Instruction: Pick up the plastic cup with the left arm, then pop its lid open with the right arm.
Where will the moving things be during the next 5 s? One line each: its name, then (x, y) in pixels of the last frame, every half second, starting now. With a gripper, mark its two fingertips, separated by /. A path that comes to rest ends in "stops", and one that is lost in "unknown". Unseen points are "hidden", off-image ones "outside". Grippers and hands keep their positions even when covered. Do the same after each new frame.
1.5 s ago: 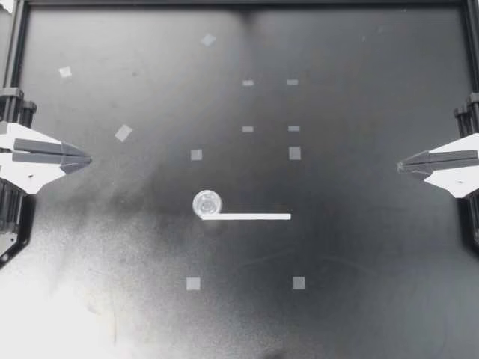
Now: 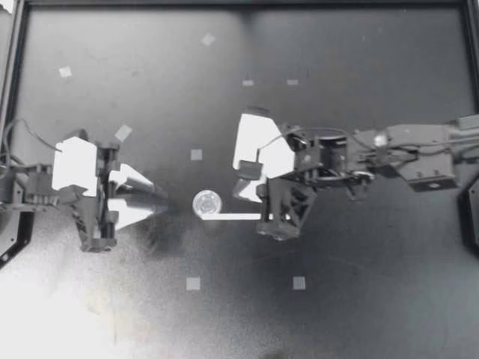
clear plastic cup with lid: (207, 204) (207, 204) (207, 204) (207, 204) (207, 204) (210, 204) (213, 204) (217, 197) (221, 186) (224, 177) (226, 173)
left gripper: (168, 198)/(168, 207) (180, 198)/(186, 222) (188, 193)/(195, 225) (194, 186)/(201, 218) (200, 188)/(205, 219) (203, 189)/(208, 220) (208, 189)/(213, 219) (214, 183)/(218, 212) (219, 173)/(222, 201) (223, 164)/(225, 192) (224, 160)/(227, 189)
right gripper: (237, 187)/(233, 196) (223, 188)/(219, 197) (219, 192)/(216, 200) (220, 196)/(218, 203) (219, 197)/(217, 205) (221, 200)/(220, 207) (224, 201)/(223, 208) (239, 194)/(236, 204) (261, 183)/(256, 196) (275, 175)/(269, 190) (254, 181)/(255, 192)

